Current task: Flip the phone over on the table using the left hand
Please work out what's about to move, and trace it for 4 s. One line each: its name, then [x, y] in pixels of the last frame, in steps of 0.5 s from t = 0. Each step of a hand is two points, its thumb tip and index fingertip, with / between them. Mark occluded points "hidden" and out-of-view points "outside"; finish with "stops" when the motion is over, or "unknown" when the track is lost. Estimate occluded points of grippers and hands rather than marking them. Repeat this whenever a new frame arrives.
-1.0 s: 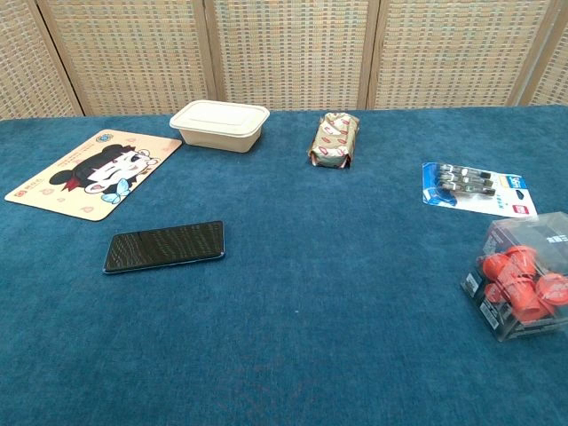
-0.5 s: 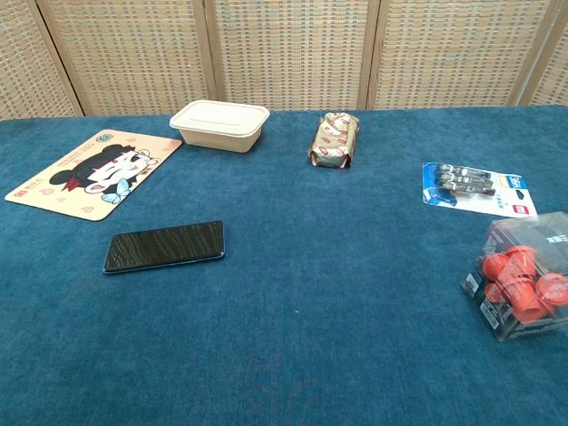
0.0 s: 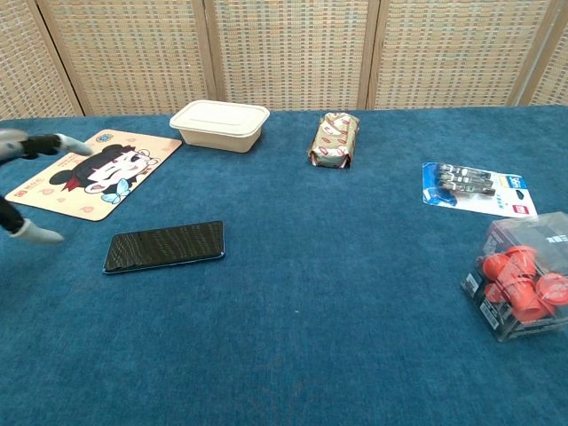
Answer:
smartphone with light blue back: [166, 246] [166, 246] [166, 246] [167, 246] [190, 235] [232, 212] [213, 229] [192, 260] [192, 260]
left robot hand: [62, 239]/[91, 153] [180, 256]/[196, 198] [198, 261]/[208, 209] [205, 266]/[212, 220] [225, 248]/[229, 201] [232, 209]/[237, 162] [186, 211]/[191, 154] [126, 224]/[124, 140] outside

